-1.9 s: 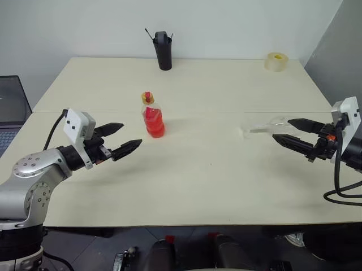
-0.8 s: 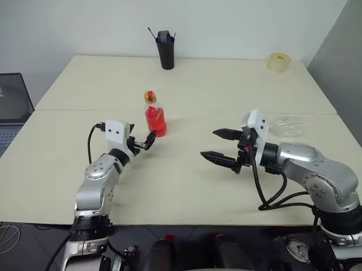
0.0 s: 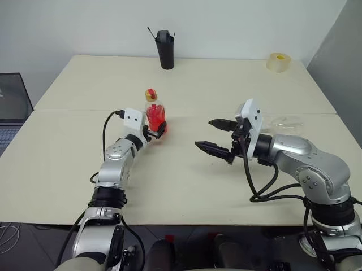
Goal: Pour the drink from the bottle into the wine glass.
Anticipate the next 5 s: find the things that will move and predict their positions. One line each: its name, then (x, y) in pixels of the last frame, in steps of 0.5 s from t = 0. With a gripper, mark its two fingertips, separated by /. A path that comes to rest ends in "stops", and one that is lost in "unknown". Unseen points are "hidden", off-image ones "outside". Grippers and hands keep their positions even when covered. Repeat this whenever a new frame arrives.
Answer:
bottle of red drink: (156, 114) (158, 113) (164, 113) (186, 134) (202, 141) (203, 140) (203, 140) (210, 142) (210, 144) (210, 139) (211, 138)
yellow bottle cap: (151, 94) (153, 93) (161, 94) (186, 114) (204, 120) (206, 120) (205, 120) (213, 122) (212, 124) (213, 119) (215, 119)
left gripper: (145, 116)/(166, 121) (150, 108)/(172, 111) (156, 108)/(175, 111) (182, 127)/(201, 136) (199, 133)/(218, 145) (202, 132)/(220, 144) (201, 131)/(219, 142) (210, 135)/(228, 146) (209, 136)/(227, 148) (208, 131)/(226, 142) (209, 130)/(227, 142)
right gripper: (208, 122)/(195, 143) (209, 120)/(194, 139) (213, 111)/(197, 131) (212, 110)/(194, 128) (213, 107)/(192, 121) (212, 109)/(194, 120) (208, 112)/(196, 120) (209, 115)/(206, 126) (212, 100)/(210, 123) (222, 103)/(206, 122) (230, 110)/(208, 117)

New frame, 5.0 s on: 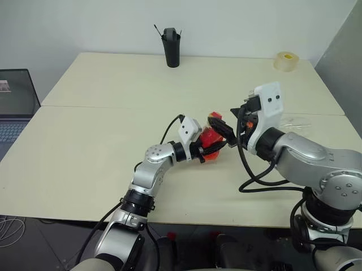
bottle of red drink: (211, 138) (210, 136) (209, 139) (208, 141) (214, 145) (215, 145) (215, 145) (215, 144) (214, 144) stops
yellow bottle cap: (215, 119) (215, 116) (212, 119) (210, 121) (218, 125) (219, 125) (220, 125) (219, 124) (219, 124) stops
left gripper: (209, 130)/(227, 142) (208, 128)/(226, 139) (206, 131)/(225, 142) (206, 133)/(225, 144) (212, 137)/(230, 149) (213, 137)/(231, 149) (213, 137)/(231, 149) (213, 136)/(230, 148) (212, 136)/(230, 148) (212, 135)/(229, 147) (209, 135)/(227, 146)
right gripper: (230, 110)/(208, 117) (219, 111)/(206, 117) (212, 112)/(204, 125) (204, 114)/(203, 127) (214, 107)/(202, 127) (217, 111)/(199, 129) (221, 108)/(201, 122) (226, 115)/(208, 131) (225, 117)/(206, 132) (228, 113)/(209, 125) (249, 126)/(232, 139)

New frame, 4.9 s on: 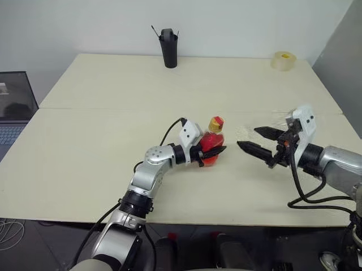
bottle of red drink: (212, 143) (213, 141) (214, 141) (214, 142) (213, 141) (213, 141) (219, 141) (213, 145) (216, 143) (218, 142) (207, 137)
yellow bottle cap: (216, 123) (218, 121) (219, 121) (219, 121) (217, 121) (218, 121) (226, 120) (257, 98) (285, 130) (312, 161) (315, 156)
left gripper: (209, 135)/(227, 146) (210, 134)/(228, 145) (210, 134)/(228, 145) (210, 134)/(228, 145) (210, 134)/(227, 146) (210, 134)/(227, 146) (218, 133)/(235, 145) (209, 137)/(227, 148) (213, 136)/(230, 147) (216, 134)/(234, 146) (204, 128)/(222, 139)
right gripper: (254, 129)/(236, 142) (231, 115)/(212, 126) (222, 108)/(202, 118) (226, 111)/(206, 121) (225, 115)/(206, 127) (221, 115)/(208, 123) (227, 114)/(217, 124) (259, 93)/(248, 103) (286, 124)/(274, 131) (314, 156)/(301, 158) (321, 149)/(293, 151)

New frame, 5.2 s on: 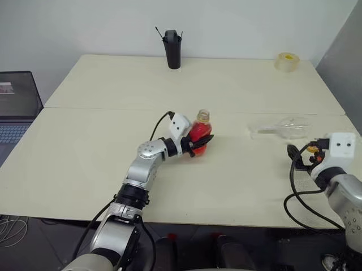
bottle of red drink: (200, 133) (195, 132) (159, 113) (114, 111) (109, 117) (107, 118) stops
yellow bottle cap: (312, 148) (275, 149) hidden hidden hidden hidden hidden (273, 155) (271, 155) stops
left gripper: (196, 125)/(214, 135) (191, 124)/(209, 133) (149, 108)/(169, 112) (102, 107)/(122, 105) (97, 112)/(123, 112) (96, 128)/(124, 129) (96, 145)/(124, 146) (174, 136)/(190, 152) (195, 137)/(207, 157) (195, 133)/(207, 154) (192, 133)/(206, 153)
right gripper: (318, 141)/(288, 145) (312, 156)/(284, 161) (224, 121)/(208, 142) (189, 123)/(173, 141) (187, 126)/(171, 144) (200, 127)/(184, 144) (213, 126)/(198, 142) (272, 123)/(254, 116) (294, 132)/(279, 113) (277, 136)/(263, 121) (276, 126)/(260, 120)

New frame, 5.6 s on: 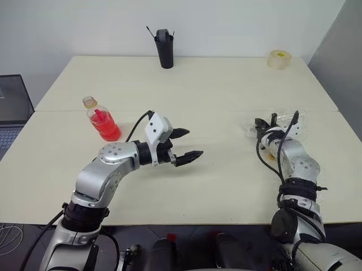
clear wine glass: (276, 124) (244, 120) (205, 123) (181, 124) stops
left gripper: (189, 132)/(204, 152) (174, 132)/(190, 151) (156, 133)/(173, 149) (142, 133)/(162, 148) (130, 134)/(152, 146) (117, 134)/(142, 144) (102, 131)/(128, 138) (94, 124)/(122, 128) (91, 124)/(118, 126) (94, 116)/(119, 117) (102, 110)/(126, 110)
right gripper: (274, 114)/(256, 119) (241, 121)/(227, 124) (207, 130)/(195, 131) (190, 135)/(178, 137) (204, 136)/(192, 145) (219, 136)/(206, 153) (226, 114)/(213, 138) (205, 87)/(194, 116) (204, 89)/(193, 118) (204, 90)/(193, 119) (208, 94)/(196, 122)

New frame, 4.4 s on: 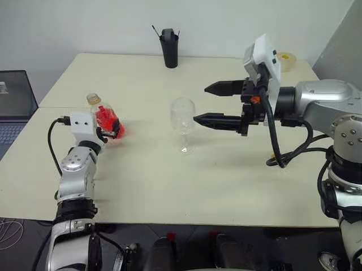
bottle of red drink: (106, 117) (109, 115) (115, 113) (144, 98) (157, 76) (157, 84) stops
left gripper: (92, 117)/(118, 119) (101, 110)/(126, 111) (106, 108)/(126, 108) (137, 91)/(158, 97) (152, 67)/(169, 79) (161, 70)/(165, 89) (163, 72)/(161, 91) (166, 70)/(163, 90) stops
right gripper: (204, 90)/(193, 119) (205, 93)/(193, 122) (221, 97)/(206, 124) (256, 115)/(236, 137) (244, 127)/(225, 151) (242, 123)/(223, 148) (242, 123)/(223, 146) (242, 120)/(223, 144) (239, 121)/(221, 145) (238, 120)/(220, 145) (238, 118)/(220, 143)

